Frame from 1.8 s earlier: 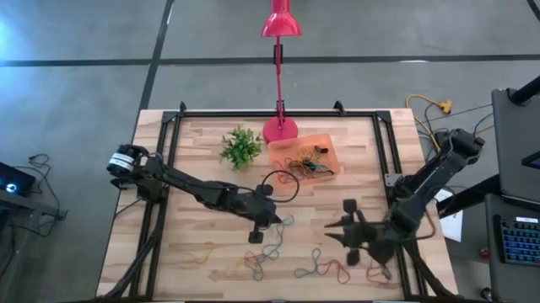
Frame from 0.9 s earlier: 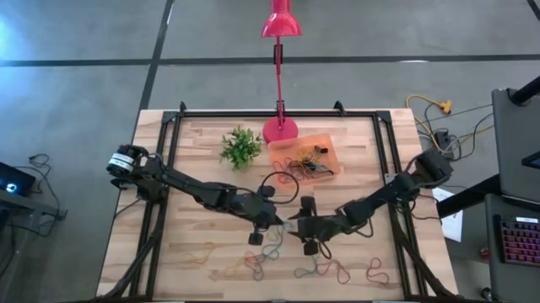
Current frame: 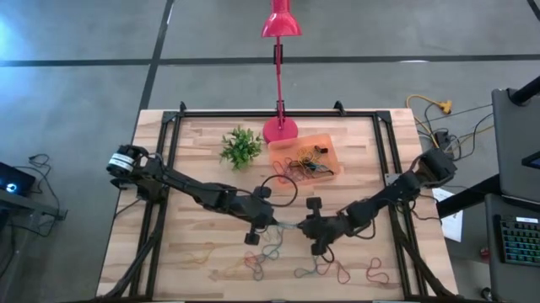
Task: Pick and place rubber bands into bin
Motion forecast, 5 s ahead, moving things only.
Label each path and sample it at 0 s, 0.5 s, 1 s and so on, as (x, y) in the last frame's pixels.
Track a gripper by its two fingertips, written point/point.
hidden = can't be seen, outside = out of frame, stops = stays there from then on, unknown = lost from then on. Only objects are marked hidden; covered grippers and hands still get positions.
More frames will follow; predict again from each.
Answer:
robot's left gripper: (277, 223)/(277, 223) (274, 223)/(274, 223) (276, 222)/(276, 225) (273, 224)/(272, 227) (277, 222)/(277, 224) (278, 216)/(278, 219) (278, 215)/(278, 217) (281, 219)/(281, 221) (280, 218)/(280, 218) (283, 214)/(283, 214) (279, 213)/(279, 213)
robot's right gripper: (297, 226)/(297, 226) (311, 227)/(311, 227) (311, 227)/(311, 227) (308, 232)/(308, 227) (308, 236)/(307, 230) stops

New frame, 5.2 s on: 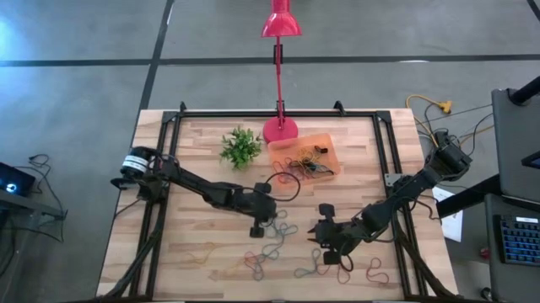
blue rubber band: (286, 230) (286, 230) (286, 230) (286, 230) (287, 230) (288, 230) (290, 229) (297, 201) (298, 173) (298, 170) (293, 177)
robot's left gripper: (277, 215)/(277, 215) (278, 221)/(277, 223) (280, 225)/(278, 232) (282, 227)/(281, 234) (281, 229)/(281, 232) (281, 230)/(281, 231) (287, 229)/(287, 229) (294, 204)/(294, 204) (294, 163)/(294, 163) (294, 160)/(294, 160) (293, 159)/(295, 167)

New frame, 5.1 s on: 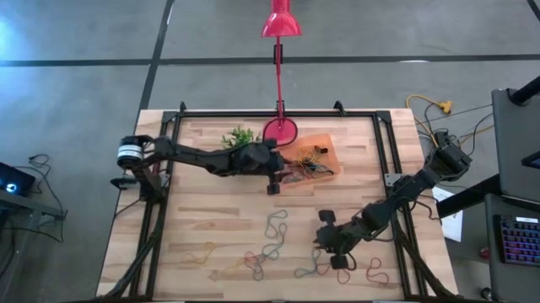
green rubber band: (309, 265) (309, 265) (309, 265) (309, 265) (309, 265) (309, 267) (309, 263) (310, 250) (311, 225) (314, 188) (318, 157)
robot's left gripper: (292, 163)/(293, 171) (287, 192)/(286, 200) (285, 195)/(283, 203) stops
robot's right gripper: (314, 247)/(314, 243) (316, 263)/(314, 260) (312, 276)/(310, 271) (313, 274)/(310, 267) (310, 273)/(309, 268) (311, 270)/(311, 269) (309, 261)/(309, 261) (308, 243)/(308, 243) (310, 221)/(310, 221) (317, 183)/(317, 183) (325, 151)/(325, 151)

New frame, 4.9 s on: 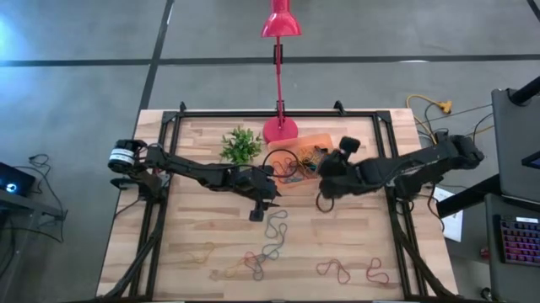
robot's left gripper: (281, 196)/(279, 204) (281, 196)/(279, 204) (281, 197)/(279, 205) (281, 197)/(279, 205) (273, 218)/(270, 225) (260, 244)/(257, 252) (266, 251)/(263, 260) (267, 252)/(265, 261) (265, 251)/(263, 260) (264, 251)/(262, 259) (263, 255)/(263, 255)
robot's right gripper: (326, 154)/(326, 154) (323, 142)/(323, 142) (319, 143)/(319, 143) (312, 154)/(315, 150) (308, 191)/(308, 182) (314, 220)/(313, 211) (320, 240)/(319, 231) stops

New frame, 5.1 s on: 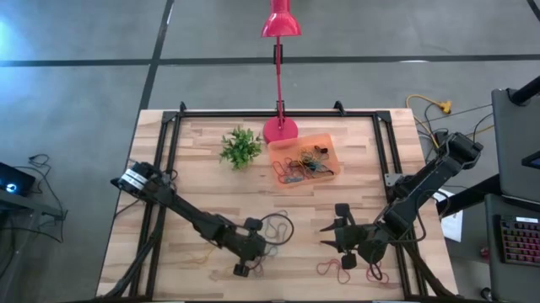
blue rubber band: (263, 262) (266, 257) (266, 255) (274, 245) (288, 201) (293, 166) (292, 162) (292, 167) stops
robot's left gripper: (263, 255)/(263, 255) (265, 255)/(265, 255) (265, 253)/(265, 253) (280, 241)/(280, 241) (289, 194)/(289, 194) (292, 151)/(292, 151) (291, 149)/(291, 149) (293, 153)/(293, 154) (292, 149)/(293, 156) (286, 171)/(286, 179) (274, 209)/(271, 217)
robot's right gripper: (320, 240)/(320, 232) (320, 240)/(320, 232) (320, 240)/(320, 233) (320, 240)/(320, 233) (321, 240)/(320, 233) (321, 239)/(320, 233) (321, 239)/(320, 233) (321, 238)/(320, 234) (321, 238)/(320, 234) (330, 253)/(329, 248) (340, 268)/(339, 263)

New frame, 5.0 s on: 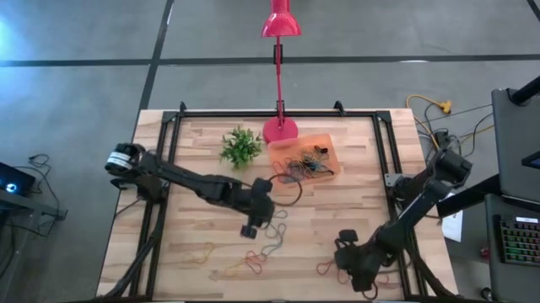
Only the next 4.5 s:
red rubber band: (376, 272) hidden hidden hidden hidden hidden hidden hidden hidden (332, 231)
robot's right gripper: (340, 268)/(339, 263) (363, 274)/(362, 270) (369, 276)/(368, 268) (369, 278)/(368, 267) (373, 274)/(373, 266) (368, 270)/(368, 265) (361, 268)/(361, 268) (360, 270)/(360, 270) (354, 258)/(354, 258) (336, 232)/(336, 232)

